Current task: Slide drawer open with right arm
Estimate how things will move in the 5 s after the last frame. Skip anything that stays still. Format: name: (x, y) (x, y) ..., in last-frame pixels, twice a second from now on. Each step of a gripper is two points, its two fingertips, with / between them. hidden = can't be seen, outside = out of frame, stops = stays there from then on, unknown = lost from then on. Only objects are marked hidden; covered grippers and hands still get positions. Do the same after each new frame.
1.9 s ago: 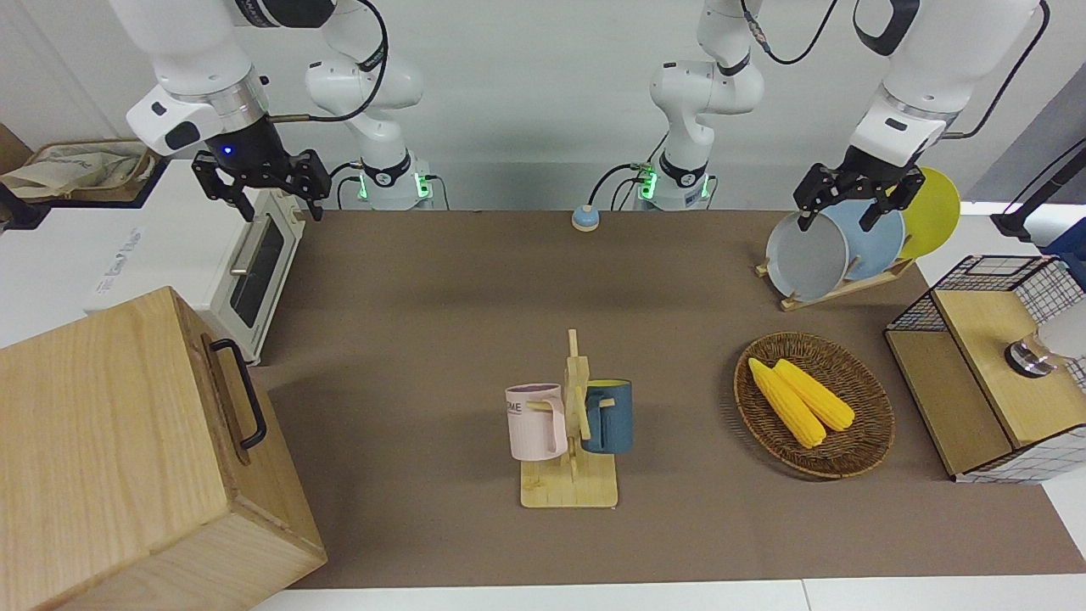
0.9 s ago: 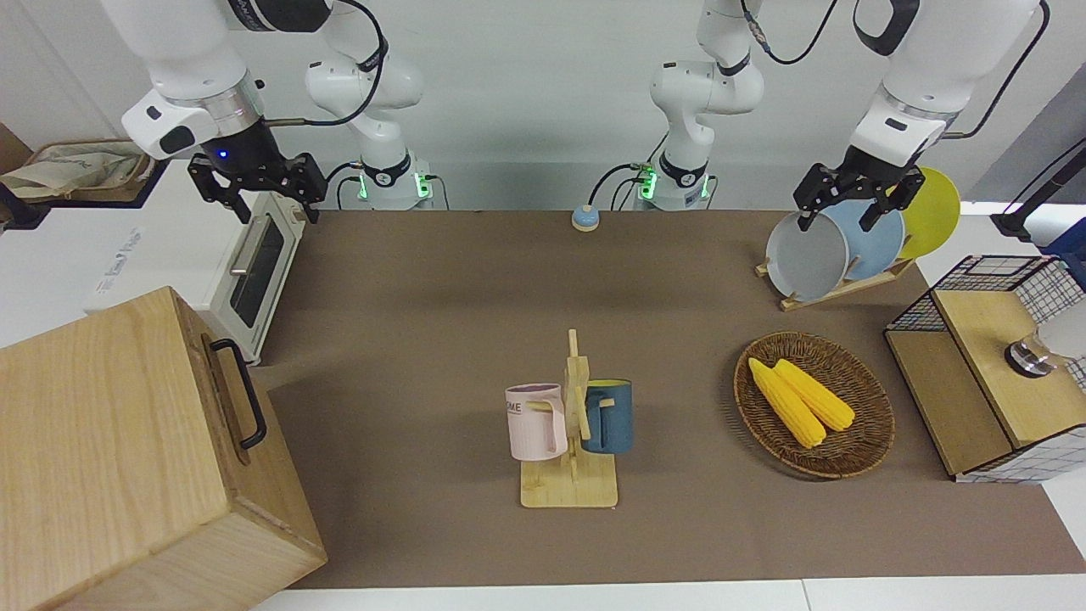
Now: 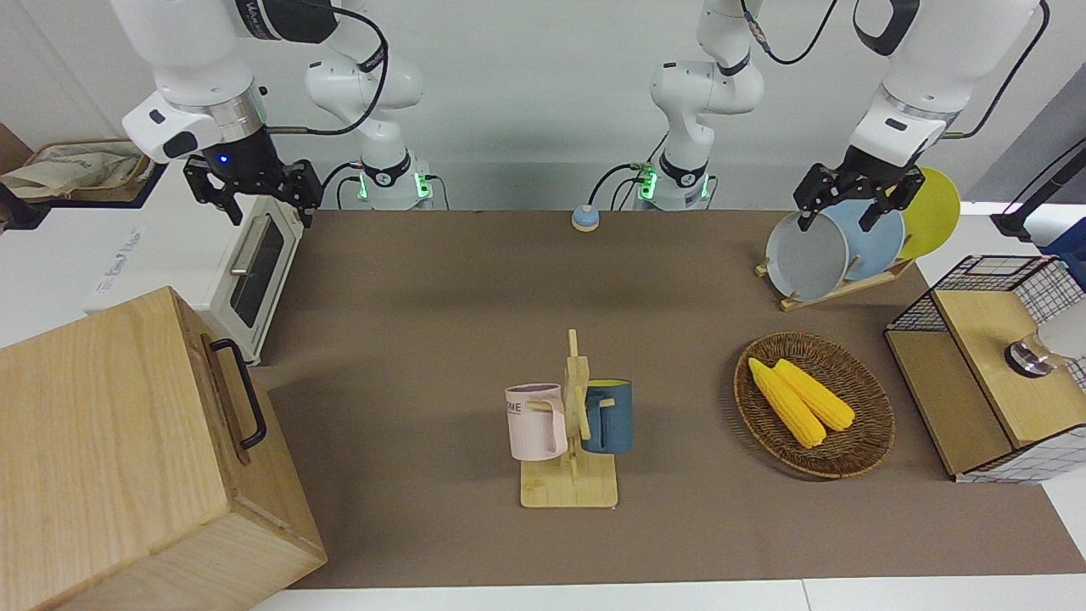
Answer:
robot's right gripper: (243, 221)/(307, 224) (233, 225)/(300, 231) (230, 239)/(300, 250) (227, 266)/(296, 279) (230, 301)/(291, 313) (252, 328)/(299, 344) (249, 350)/(285, 369) (244, 370)/(272, 391) (223, 370)/(253, 398) (218, 369)/(248, 399) (230, 386)/(239, 394)

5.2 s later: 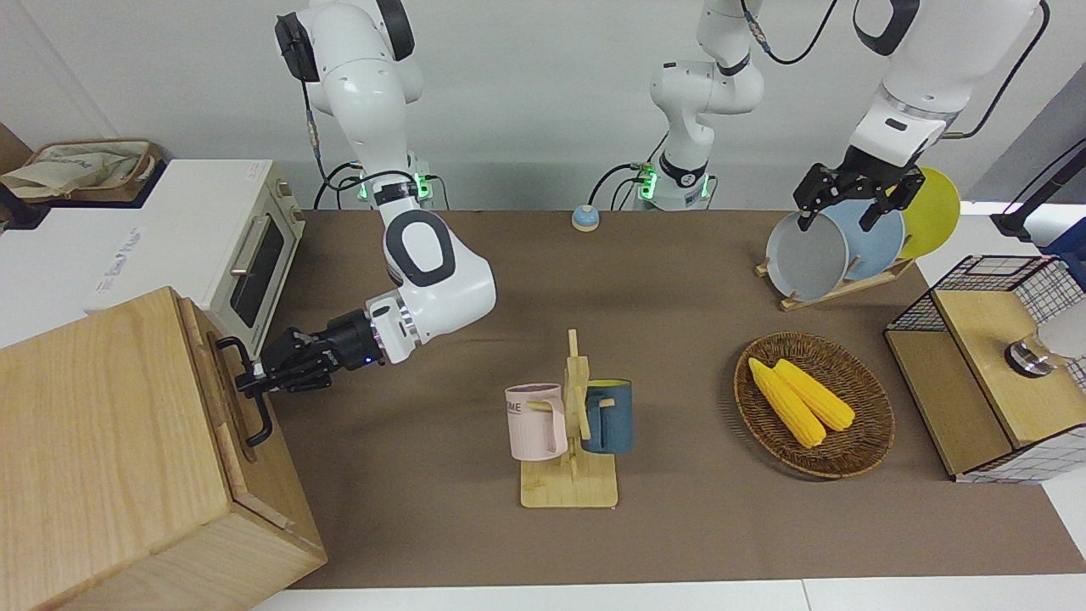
wooden drawer with black handle: (127, 462) (139, 455) (183, 435) (217, 420) (243, 408) (268, 396) (294, 385) (310, 377) stops
small green packet: hidden hidden (208, 403) (241, 388) (268, 375) (295, 364) (322, 352) (339, 345) stops
robot's right gripper: (238, 387)/(244, 392) (248, 382)/(254, 387) (298, 361)/(302, 366) (330, 346)/(334, 351) (365, 332)/(368, 337) (400, 318)/(402, 324) (428, 306)/(429, 311) (428, 305)/(430, 311) (443, 301)/(447, 313) (452, 287)/(459, 317) (453, 277)/(478, 305)

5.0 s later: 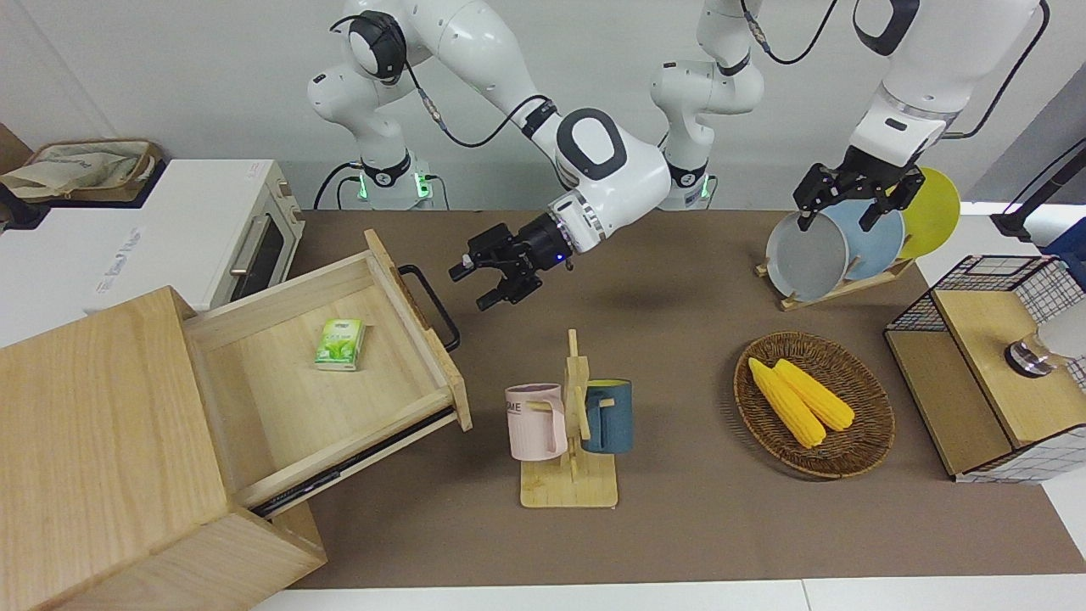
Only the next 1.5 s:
robot's right gripper: (453, 277)/(478, 305) (415, 259)/(465, 282) (354, 227)/(417, 245) (278, 233)/(341, 244)

